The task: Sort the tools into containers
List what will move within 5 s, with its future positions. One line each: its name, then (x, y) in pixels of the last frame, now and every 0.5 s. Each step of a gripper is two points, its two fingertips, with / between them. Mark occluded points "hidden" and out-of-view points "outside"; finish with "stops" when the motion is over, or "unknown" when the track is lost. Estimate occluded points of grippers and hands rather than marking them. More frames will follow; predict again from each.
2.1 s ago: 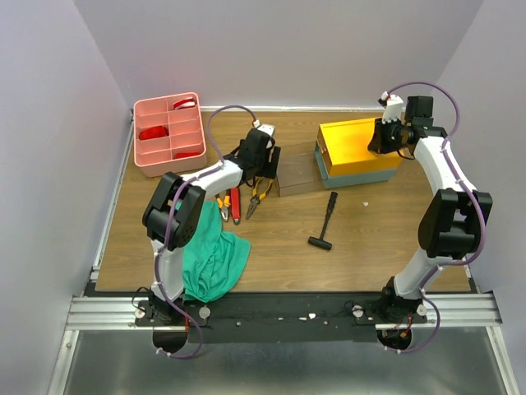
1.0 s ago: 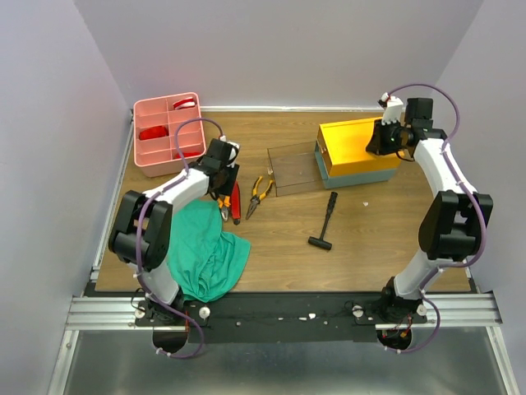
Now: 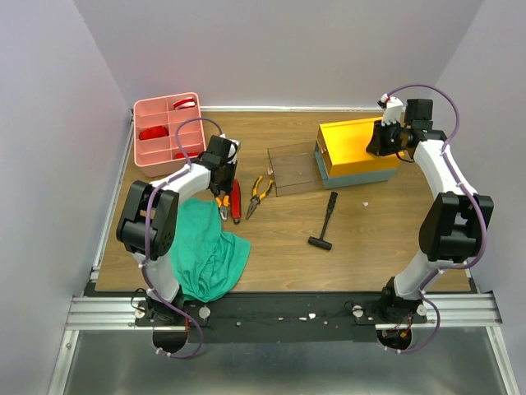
orange and black pliers: (222, 202) (236, 184) (256, 168) (260, 165) (260, 165) (261, 165) (258, 168) (257, 159) (273, 147) (294, 155) (298, 170)
robot's left gripper: (227, 188)/(231, 189) (238, 179)/(238, 179) (273, 123)/(273, 123) (273, 127)/(283, 129) (241, 146)/(256, 147) (244, 161)/(252, 160) (246, 164)/(250, 163) (248, 160)/(248, 160) (263, 123)/(263, 123) (292, 146)/(292, 146) (292, 144)/(301, 147)

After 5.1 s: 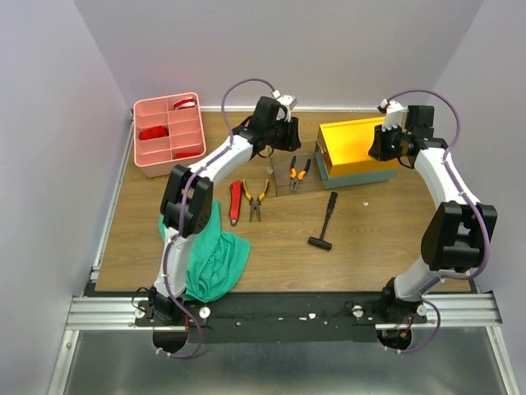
yellow needle-nose pliers: (256, 198) (254, 199) (252, 200) (249, 201) (268, 181) (294, 162) (304, 159) (301, 170) stops
robot's left gripper: (288, 142)/(299, 144) (251, 184)/(262, 191) (260, 191)/(267, 197) (258, 197)/(258, 197) (281, 130)/(281, 130) (308, 148)/(308, 148) (310, 164)/(310, 164) (306, 161)/(311, 169) (253, 155)/(271, 168) (225, 189)/(241, 196) (249, 163)/(249, 163)
robot's right gripper: (370, 152)/(371, 152) (370, 153)/(371, 152) (370, 153)/(371, 152) (370, 153)/(371, 152) (370, 153)/(371, 152) (370, 153)/(372, 152) (370, 153)/(372, 152) (370, 153)/(372, 152) (368, 153)/(373, 152) (360, 153)/(380, 148) (363, 152)/(383, 147)

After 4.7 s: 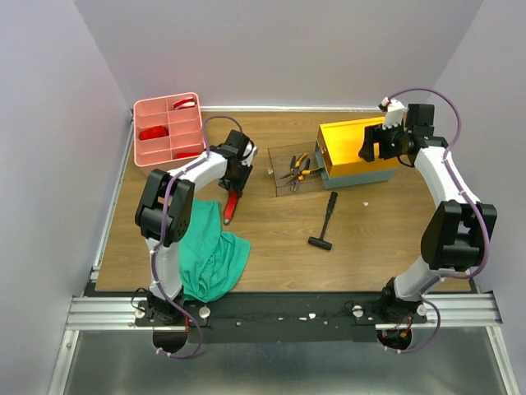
red utility knife: (232, 202) (233, 200) (233, 200) (233, 200) (232, 199) (263, 179) (295, 158) (303, 160) stops
robot's left gripper: (233, 191)/(240, 194) (263, 137)/(263, 137) (240, 172)/(255, 179) (235, 176)/(250, 184) (235, 189)/(244, 194) (256, 159)/(265, 163) (299, 125)/(307, 129) (301, 149)/(310, 154) (279, 131)/(292, 138) (258, 159)/(258, 159) (273, 162)/(273, 162)
robot's right gripper: (360, 153)/(380, 148) (364, 153)/(385, 147) (364, 157)/(385, 151) (363, 157)/(383, 150) (363, 157)/(383, 150) (364, 159)/(385, 151) (366, 161)/(387, 153) (365, 164)/(386, 156) (377, 145)/(401, 139) (403, 135)/(403, 135) (400, 141)/(400, 141)

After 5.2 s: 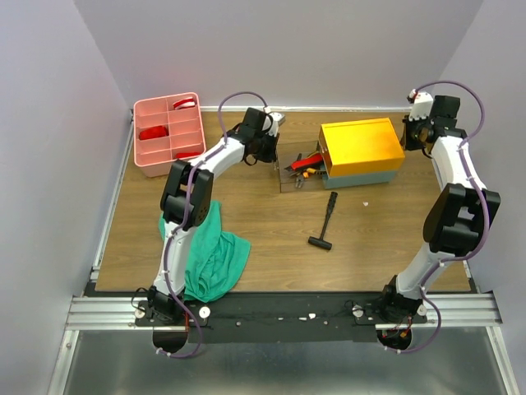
red utility knife: (306, 162) (331, 161) hidden hidden hidden hidden hidden hidden hidden hidden hidden
clear plastic drawer: (303, 166) (330, 163) hidden hidden hidden hidden hidden hidden hidden hidden hidden
black mallet: (325, 223) (325, 223) (325, 223) (325, 223) (325, 223) (326, 223) (326, 223) (316, 194) (323, 147) (353, 141) (353, 145)
robot's left gripper: (277, 160)/(277, 160) (304, 158)/(304, 158) (321, 165)/(322, 165) (291, 169)/(299, 170) (259, 174)/(270, 177) (240, 166)/(251, 169) (229, 166)/(241, 168) (231, 165)/(242, 166) (236, 156)/(246, 156) (239, 159)/(249, 161) (252, 167)/(263, 170)
robot's right gripper: (399, 143)/(399, 143) (398, 149)/(398, 149) (398, 149)/(398, 149) (394, 151)/(413, 147) (349, 189)/(356, 172) (328, 231)/(317, 218) (328, 226)/(322, 220) (309, 194)/(309, 194) (322, 145)/(322, 145) (351, 142)/(351, 142) (353, 151)/(352, 138)

